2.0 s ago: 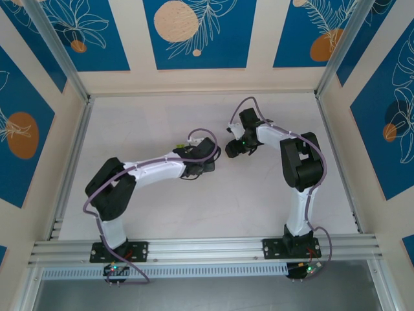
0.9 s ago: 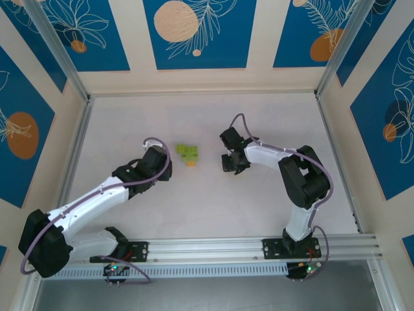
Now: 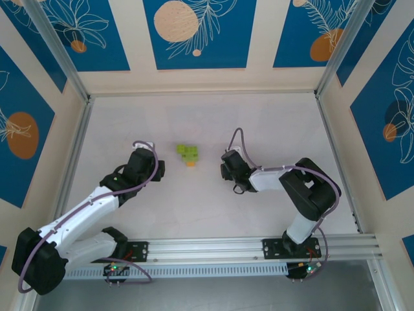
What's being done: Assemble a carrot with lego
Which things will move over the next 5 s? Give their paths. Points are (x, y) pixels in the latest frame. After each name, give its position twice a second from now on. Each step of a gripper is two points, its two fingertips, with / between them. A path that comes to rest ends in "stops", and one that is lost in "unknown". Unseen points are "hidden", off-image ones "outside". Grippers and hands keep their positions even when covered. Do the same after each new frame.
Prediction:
robot's left gripper: (146, 163)/(159, 164) (147, 163)/(160, 164) (162, 166)/(173, 171) (176, 158)/(186, 165) (185, 149)/(193, 156) (186, 152)/(193, 159) (177, 149)/(192, 161) (176, 145)/(192, 156) (180, 143)/(195, 154) (187, 144)/(196, 152) (190, 148)/(195, 152)
robot's right gripper: (227, 167)/(236, 165) (227, 163)/(234, 162) (225, 161)/(231, 159) (221, 158)/(227, 156) (223, 158)/(229, 156) (223, 159)/(228, 157) (222, 158)/(227, 157) stops

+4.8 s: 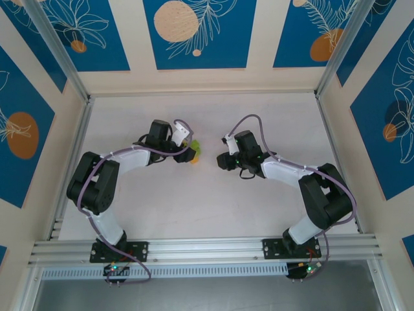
green and orange lego assembly: (191, 150) (191, 155) (194, 163) (190, 167) (187, 175) (186, 180) (186, 178) (186, 176) (186, 175) (186, 173) (186, 171)
small green lego brick: hidden (218, 149) (210, 145) (210, 147) (208, 152) (201, 156) (199, 157) (197, 159) stops
robot's left gripper: (188, 146)/(195, 152) (190, 152)/(194, 156) (193, 160)/(195, 164) (191, 164)/(192, 168) (187, 170)/(187, 174) (188, 176)/(188, 179) (188, 175)/(189, 178) (187, 171)/(187, 175) (186, 173)/(187, 177) (184, 175)/(185, 178) (186, 167)/(186, 172)
robot's right gripper: (219, 160)/(224, 158) (217, 151)/(222, 148) (209, 148)/(211, 145) (211, 146)/(211, 144) (207, 155)/(208, 152) (201, 160)/(201, 158) (198, 162)/(198, 160) (197, 163)/(197, 161) (197, 168)/(197, 165) (195, 170)/(195, 167) (198, 163)/(199, 155)

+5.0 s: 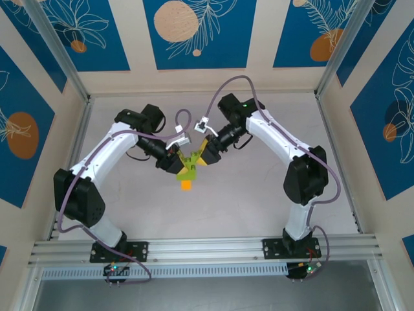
green and orange lego assembly: (186, 171) (186, 167) (198, 148) (206, 154) (208, 162) (207, 162) (206, 162) (200, 157) (194, 152) stops
small green lego brick: (195, 157) (195, 154) (205, 137) (213, 143) (215, 151) (214, 150) (213, 149) (204, 144) (196, 140) stops
robot's left gripper: (186, 167)/(186, 172) (185, 163)/(187, 168) (189, 139)/(195, 145) (208, 151)/(213, 157) (203, 160)/(210, 169) (202, 151)/(215, 168) (202, 144)/(216, 159) (191, 139)/(206, 152) (171, 127)/(190, 139) (121, 144)/(144, 146) (125, 147)/(147, 149)
robot's right gripper: (199, 163)/(199, 155) (215, 136)/(224, 124) (226, 140)/(240, 133) (234, 138)/(250, 132) (236, 138)/(252, 132) (235, 138)/(251, 133) (235, 139)/(251, 134) (234, 140)/(249, 135) (240, 143)/(257, 139) (263, 149)/(283, 149) (266, 145)/(285, 146)

